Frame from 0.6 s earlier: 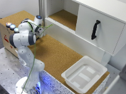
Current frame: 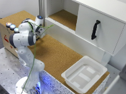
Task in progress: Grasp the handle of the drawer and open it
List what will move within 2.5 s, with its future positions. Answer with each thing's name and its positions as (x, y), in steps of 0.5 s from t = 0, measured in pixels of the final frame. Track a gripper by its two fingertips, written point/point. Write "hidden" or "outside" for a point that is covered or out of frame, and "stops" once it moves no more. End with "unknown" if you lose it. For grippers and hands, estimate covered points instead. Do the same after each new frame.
wooden drawer with black handle: (27, 35) (29, 36) (31, 38) (34, 39) (36, 41) (37, 42)
gripper: (37, 36)/(36, 34) (40, 37)/(38, 36) (42, 39)/(41, 37) (44, 40)/(43, 39) (46, 42)/(45, 40) (48, 43)/(47, 41)

